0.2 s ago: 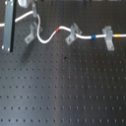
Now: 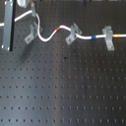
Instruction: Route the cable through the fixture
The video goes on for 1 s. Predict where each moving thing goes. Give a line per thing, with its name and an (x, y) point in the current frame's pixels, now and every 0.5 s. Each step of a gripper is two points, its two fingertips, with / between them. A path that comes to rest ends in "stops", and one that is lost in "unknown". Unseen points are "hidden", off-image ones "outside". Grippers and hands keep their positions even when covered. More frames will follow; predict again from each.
robot gripper: (34, 17)/(35, 15) (36, 16)/(37, 14) (35, 14)/(36, 12)

